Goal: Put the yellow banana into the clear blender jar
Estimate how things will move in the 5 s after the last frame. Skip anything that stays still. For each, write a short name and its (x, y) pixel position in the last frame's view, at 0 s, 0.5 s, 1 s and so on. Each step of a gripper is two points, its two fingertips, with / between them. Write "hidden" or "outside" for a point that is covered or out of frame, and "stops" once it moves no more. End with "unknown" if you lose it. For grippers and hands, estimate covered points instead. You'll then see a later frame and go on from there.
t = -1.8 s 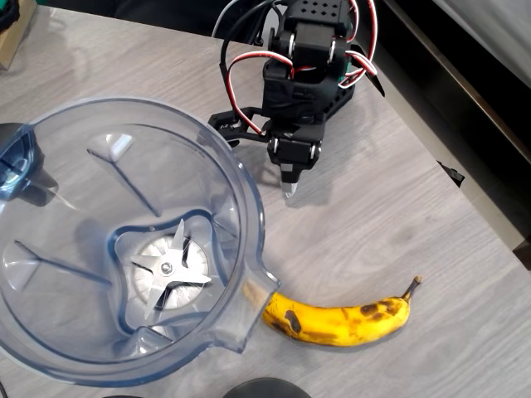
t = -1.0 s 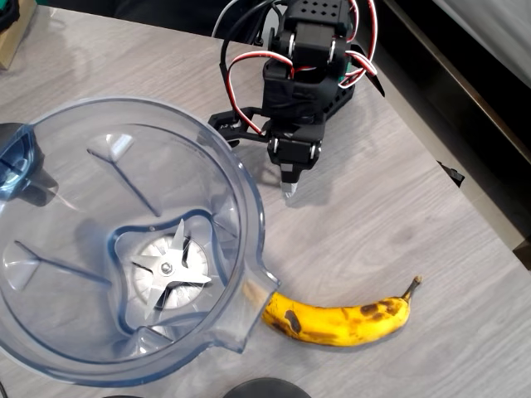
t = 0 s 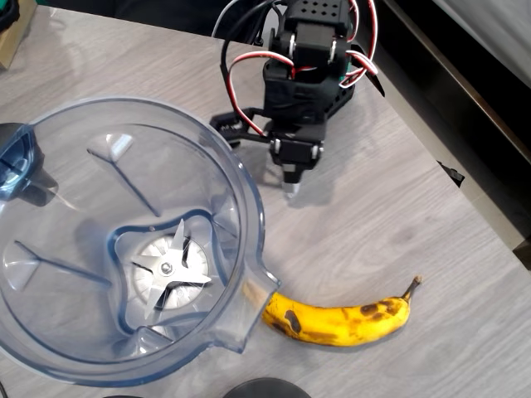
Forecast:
gripper: (288, 202)/(288, 202) (298, 203)/(298, 203) (323, 205)/(323, 205) (353, 204)/(353, 204) (384, 230)/(384, 230) (413, 264)/(413, 264) (414, 310)/(414, 309) (377, 307)/(376, 271) (368, 322)/(368, 281) (370, 320)/(369, 280) (373, 323)/(372, 300)

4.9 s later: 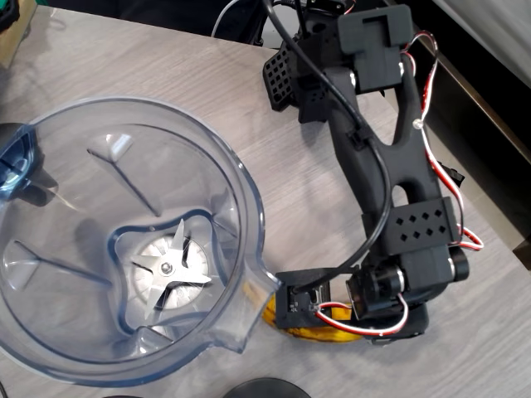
yellow banana with brown spots: (334, 316) (341, 320) (347, 324) (359, 331) (337, 312) (337, 317) (337, 319) (340, 314) (343, 312) (352, 307) (363, 283)
gripper: (373, 323)/(372, 300) (373, 322)/(372, 300) (387, 330)/(385, 303) (451, 333)/(441, 306) (380, 337)/(379, 309) (375, 304)/(373, 266) (370, 309)/(365, 259) (371, 311)/(367, 274) (372, 313)/(370, 293) (372, 310)/(370, 297) (417, 332)/(413, 319)

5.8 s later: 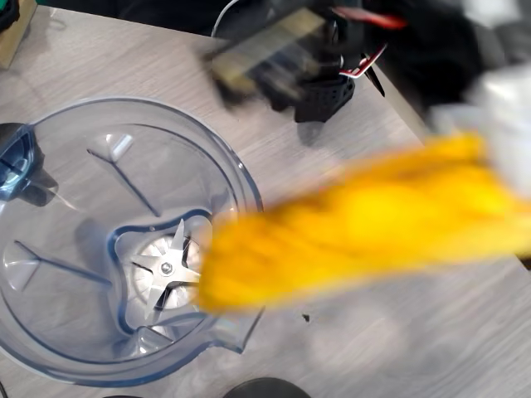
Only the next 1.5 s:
yellow banana with brown spots: (385, 224) (193, 243) (129, 279) (126, 283)
gripper: (527, 206)/(514, 215) (183, 269)/(194, 268) (173, 289)/(216, 268) (171, 196)/(214, 193)

